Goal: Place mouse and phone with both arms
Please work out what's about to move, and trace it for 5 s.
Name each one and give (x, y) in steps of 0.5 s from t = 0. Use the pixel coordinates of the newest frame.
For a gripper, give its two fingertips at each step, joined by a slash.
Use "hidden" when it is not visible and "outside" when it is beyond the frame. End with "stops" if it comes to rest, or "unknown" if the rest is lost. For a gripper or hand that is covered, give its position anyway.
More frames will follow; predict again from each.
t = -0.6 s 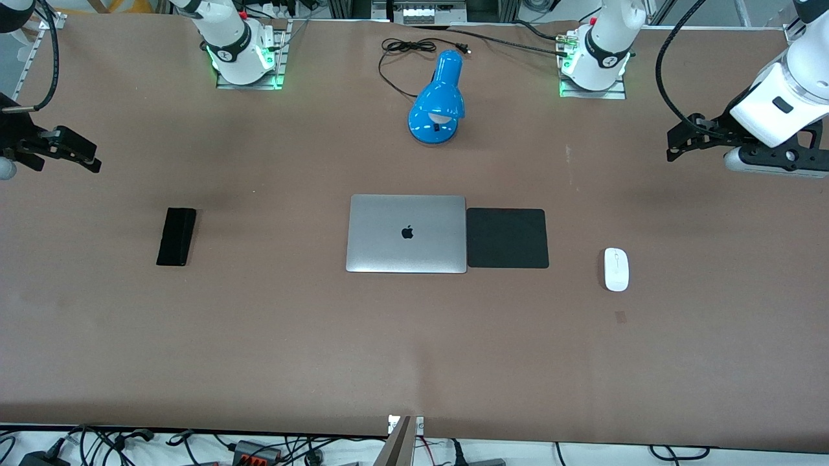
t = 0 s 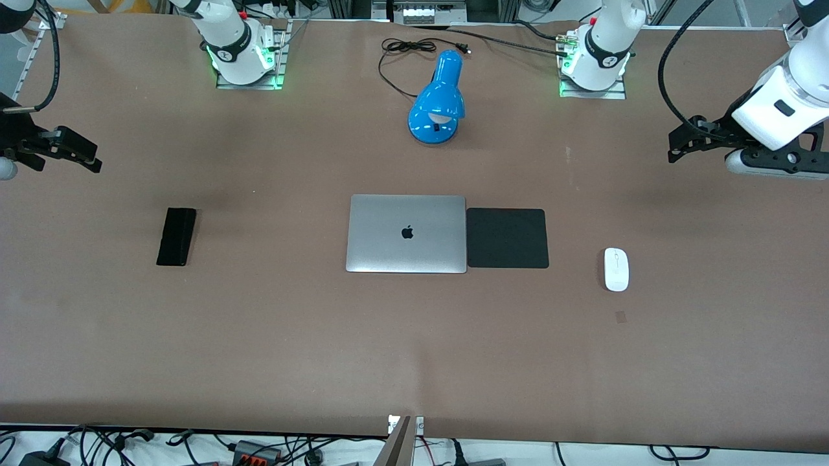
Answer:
black phone: (176, 237) (176, 237) (176, 237) (176, 237) (176, 237) (176, 237) (176, 237) (177, 237) (189, 238) (220, 239) (274, 238)
white computer mouse: (617, 269) (617, 269) (617, 269) (617, 269) (617, 269) (617, 269) (617, 271) (616, 271) (596, 266) (572, 260) (541, 250)
robot's left gripper: (671, 158)/(723, 163) (662, 183)/(711, 186) (634, 242)/(677, 244) (610, 254)/(647, 257) (605, 263)/(639, 265) (603, 267)/(637, 268) (600, 269)/(632, 270) (605, 273)/(627, 274) (595, 270)/(617, 271) (561, 259)/(583, 262) (520, 246)/(541, 247)
robot's right gripper: (45, 167)/(96, 168) (61, 176)/(110, 178) (98, 219)/(139, 222) (142, 232)/(176, 236) (153, 231)/(185, 234) (154, 233)/(186, 236) (157, 235)/(189, 238) (163, 236)/(191, 239) (166, 237)/(192, 238) (205, 242)/(232, 241) (273, 237)/(299, 238)

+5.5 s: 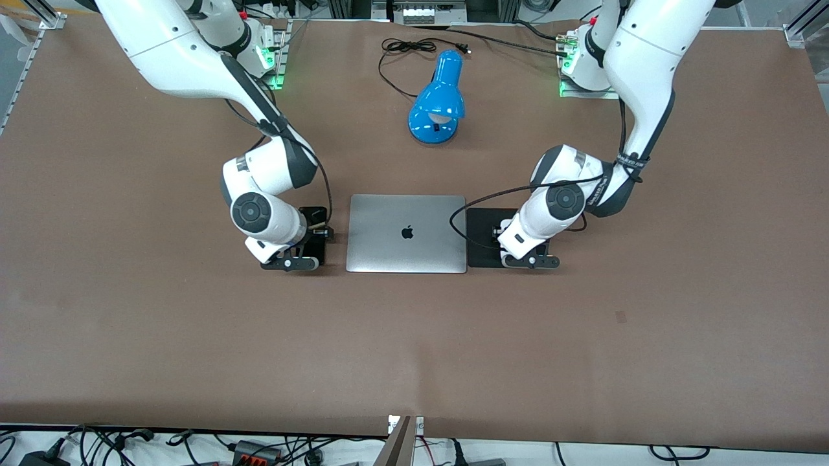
robot's left gripper: (499, 241)/(520, 242) (496, 246)/(529, 245) (554, 247)/(592, 241) (656, 219)/(701, 207) (684, 172)/(736, 162) (682, 155)/(734, 150) stops
robot's right gripper: (297, 237)/(324, 237) (299, 237)/(327, 237) (281, 243)/(317, 245) (184, 237)/(228, 243) (88, 221)/(137, 226) (27, 209)/(84, 210) (54, 184)/(106, 185) (60, 183)/(112, 183) (58, 183)/(110, 183) (47, 176)/(98, 178) (53, 173)/(104, 173)

